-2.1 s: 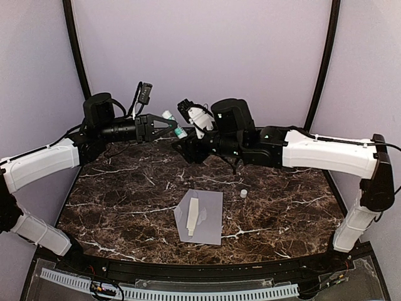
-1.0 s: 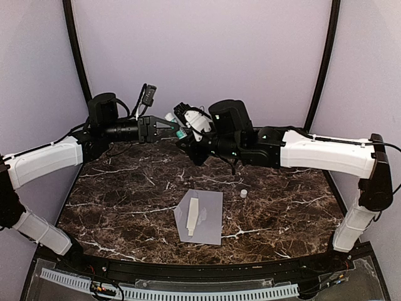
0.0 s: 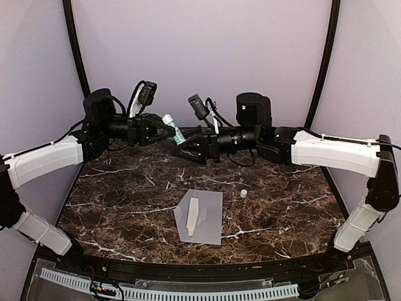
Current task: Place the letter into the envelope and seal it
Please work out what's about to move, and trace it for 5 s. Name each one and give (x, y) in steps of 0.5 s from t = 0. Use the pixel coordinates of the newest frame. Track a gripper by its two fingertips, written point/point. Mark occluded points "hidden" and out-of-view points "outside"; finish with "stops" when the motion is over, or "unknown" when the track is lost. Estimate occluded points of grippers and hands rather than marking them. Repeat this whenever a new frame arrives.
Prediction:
robot's left gripper: (177, 130)/(175, 132) (171, 118)/(171, 118) (172, 124)/(173, 123) (172, 125)/(173, 125) (173, 127)/(173, 127) (176, 129)/(174, 131) (180, 129)/(178, 130) (174, 123)/(174, 123) (175, 124)/(175, 124) stops
robot's right gripper: (173, 152)/(175, 145) (177, 146)/(191, 135) (176, 141)/(189, 133) (174, 140)/(181, 135) (175, 139)/(178, 136) (175, 145)/(175, 143) (180, 140)/(185, 132) (172, 146)/(182, 138) (173, 141)/(179, 136) (174, 139)/(178, 137) (172, 137)/(176, 134)

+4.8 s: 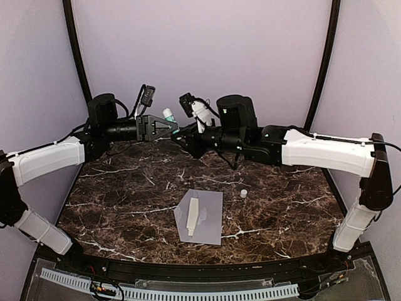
white and green glue stick: (172, 124) (171, 123) (173, 125) (177, 129) (177, 129) (176, 128) (177, 130) (177, 133) stops
robot's left gripper: (176, 127)/(176, 127) (176, 125)/(176, 125) (177, 127)/(176, 127) (181, 132)/(179, 133) (180, 131)/(180, 131) (180, 131)/(180, 131) (180, 132)/(180, 132) (182, 135)/(180, 136) stops
robot's right gripper: (172, 137)/(177, 134) (171, 137)/(176, 134) (174, 138)/(177, 135) (177, 142)/(179, 139) (183, 144)/(194, 136) (178, 149)/(187, 141) (180, 145)/(183, 142) (179, 150)/(180, 148) (183, 151)/(183, 145) (180, 149)/(181, 144) (179, 147)/(180, 145)

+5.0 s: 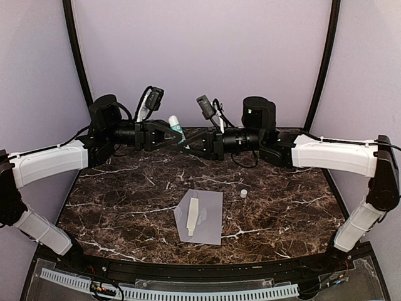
white and green glue stick: (179, 133) (179, 137) (178, 136) (177, 130) (176, 125) (174, 108) (178, 105) (184, 105) (190, 105) (197, 109) (217, 135)
robot's left gripper: (185, 135)/(181, 137) (181, 129)/(178, 130) (182, 130)/(179, 131) (182, 133)/(180, 133) (180, 125)/(179, 125) (169, 96)/(168, 96) (178, 101)/(177, 100) (177, 99)/(176, 98) (178, 98)/(176, 97) (183, 117)/(181, 112) (159, 173)/(169, 170)
robot's right gripper: (179, 147)/(180, 145) (180, 152)/(181, 150) (181, 153)/(182, 151) (181, 151)/(182, 149) (186, 140)/(192, 134) (186, 115)/(193, 112) (180, 107)/(183, 107) (177, 105)/(180, 105) (176, 104)/(178, 104) (201, 103)/(204, 103) (224, 129)/(228, 129)

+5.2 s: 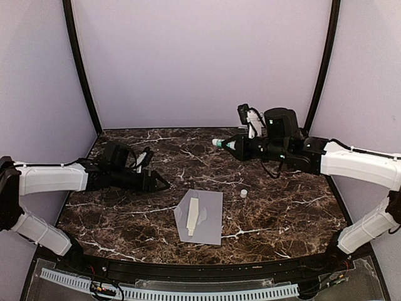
white and green glue stick: (224, 144) (224, 149) (223, 152) (222, 155) (221, 166) (214, 190) (212, 203) (214, 209) (213, 210) stops
robot's left gripper: (158, 188)/(169, 186) (166, 205)/(174, 203) (170, 212)/(178, 210) (176, 213)/(182, 211) (182, 206)/(185, 205) (185, 208)/(186, 208) (189, 208)/(189, 208) (189, 211)/(189, 211) stops
robot's right gripper: (223, 143)/(228, 143) (221, 151)/(225, 151) (221, 154)/(225, 153) (221, 154)/(225, 153) (221, 165)/(225, 164) (213, 191)/(217, 189) (210, 204)/(214, 202) (212, 210)/(216, 208) (212, 212)/(216, 210) (210, 217)/(214, 214) (208, 223)/(212, 220)

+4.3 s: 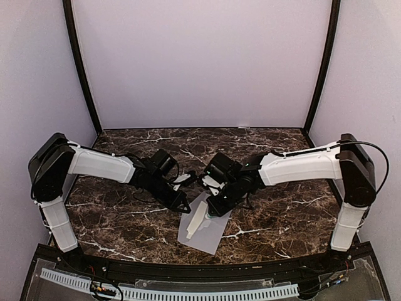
white and green glue stick: (212, 211) (212, 212) (212, 213) (213, 211) (222, 211) (218, 211) (217, 219) (214, 221) (215, 221) (222, 213) (224, 208)
grey envelope: (204, 223) (205, 222) (206, 221) (208, 220) (208, 220) (208, 220) (208, 221) (210, 224) (211, 224) (212, 220) (213, 219)
folded cream letter: (197, 219) (198, 218) (200, 217) (202, 215) (202, 215) (202, 215) (202, 216) (203, 218) stops
robot's left gripper: (189, 212)/(189, 212) (189, 213)/(189, 213) (189, 213)/(189, 213) (192, 201)/(196, 203) (193, 186)/(199, 189) (195, 211)/(200, 213) (196, 216)/(199, 217) (199, 219)/(199, 219) stops
robot's right gripper: (210, 214)/(215, 211) (209, 221)/(213, 218) (206, 224)/(210, 222) (213, 211)/(217, 209) (221, 211)/(225, 210) (217, 212)/(221, 210) (215, 220)/(220, 219) (212, 223)/(216, 221) (214, 222)/(218, 220) (222, 214)/(226, 213) (224, 208)/(228, 207)

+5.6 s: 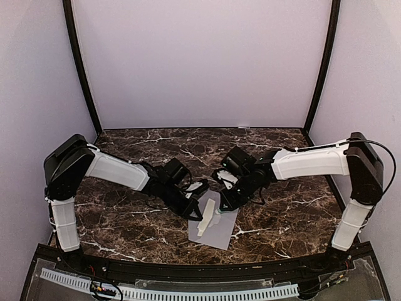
white and green glue stick: (222, 208) (220, 210) (216, 217) (218, 215) (228, 196) (223, 180) (227, 139) (214, 132) (210, 141) (208, 143) (206, 147)
robot's left gripper: (201, 219)/(201, 219) (201, 219)/(201, 219) (201, 219)/(201, 219) (201, 219)/(201, 219) (192, 195)/(196, 196) (189, 147)/(191, 148) (182, 119)/(180, 125) (204, 124)/(202, 121) (206, 142)/(205, 137) (204, 144)/(203, 141) (201, 144)/(200, 142)
robot's right gripper: (222, 209)/(226, 207) (219, 213)/(223, 211) (216, 220)/(220, 217) (216, 221)/(220, 219) (232, 193)/(236, 192) (223, 182)/(224, 182) (227, 139)/(227, 139) (212, 132)/(214, 130) (208, 143)/(211, 140) (207, 146)/(209, 142) (206, 150)/(217, 141)

